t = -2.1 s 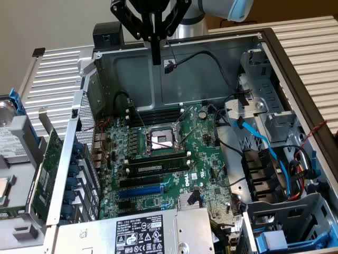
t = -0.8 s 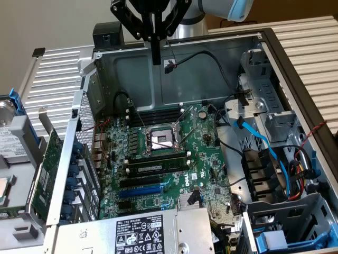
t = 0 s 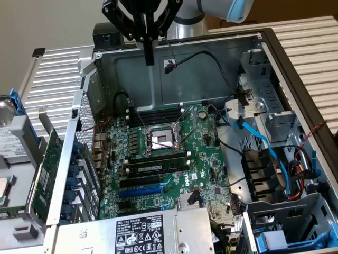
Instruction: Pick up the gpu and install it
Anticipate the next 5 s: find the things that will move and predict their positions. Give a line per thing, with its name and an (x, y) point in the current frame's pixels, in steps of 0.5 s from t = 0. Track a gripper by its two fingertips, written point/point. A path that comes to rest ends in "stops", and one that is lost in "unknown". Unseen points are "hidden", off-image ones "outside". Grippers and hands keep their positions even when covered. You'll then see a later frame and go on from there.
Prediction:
black robot gripper: (148, 65)/(153, 65) (143, 66)/(147, 65) (138, 66)/(142, 66) (134, 68)/(138, 68) (131, 72)/(135, 72) (123, 74)/(127, 73) (113, 75)/(117, 75) (101, 77)/(105, 76) (92, 79)/(97, 78) (85, 80)/(89, 79) (79, 79)/(83, 78)

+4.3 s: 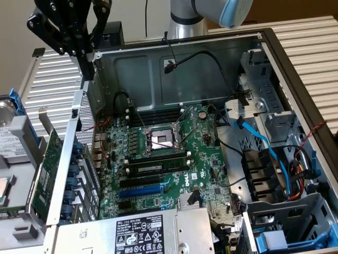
black robot gripper: (87, 80)/(91, 79) (81, 80)/(86, 78) (76, 79)/(80, 78) (70, 79)/(74, 78) (57, 79)/(61, 77) (44, 80)/(48, 79) (30, 82)/(34, 80) (18, 85)/(23, 83) (14, 86)/(18, 84) stops

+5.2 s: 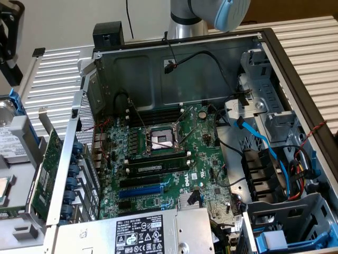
black robot gripper: (14, 86)/(18, 84) (10, 94)/(15, 92) (7, 102)/(12, 100) (3, 110)/(10, 108) (1, 117)/(10, 114) (0, 123)/(11, 120) (0, 129)/(12, 124) (0, 134)/(12, 129) (0, 141)/(12, 136) (0, 147)/(13, 141) (0, 148)/(14, 143)

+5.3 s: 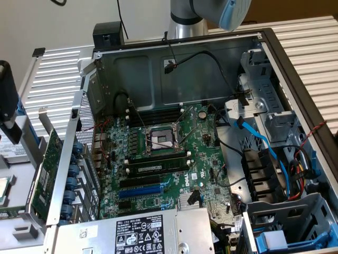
black robot gripper: (0, 149)/(16, 143) (0, 150)/(17, 146) (0, 153)/(20, 149) (3, 157)/(22, 154) (6, 162)/(25, 158) (9, 166)/(27, 162) (11, 170)/(30, 166) (12, 173)/(32, 171) (14, 177)/(34, 175) (16, 180)/(36, 178) (17, 180)/(38, 179)

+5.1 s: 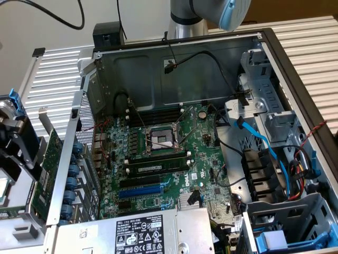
black robot gripper: (17, 180)/(38, 179) (19, 181)/(39, 180) (21, 180)/(41, 179) (24, 179)/(44, 178) (24, 179)/(43, 178) (23, 178)/(42, 177) (23, 179)/(43, 178) (25, 182)/(44, 181) (26, 183)/(45, 182) (27, 184)/(46, 183) (29, 187)/(48, 185)

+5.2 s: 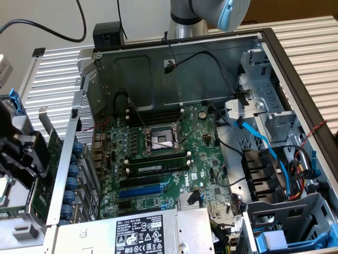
black robot gripper: (30, 188)/(48, 186) (30, 189)/(49, 186) (30, 189)/(49, 187) (31, 189)/(49, 187) (31, 189)/(49, 187) (32, 189)/(48, 186) (32, 188)/(48, 186) (33, 187)/(47, 185) (33, 187)/(46, 185) (35, 187)/(45, 185) (36, 185)/(44, 184)

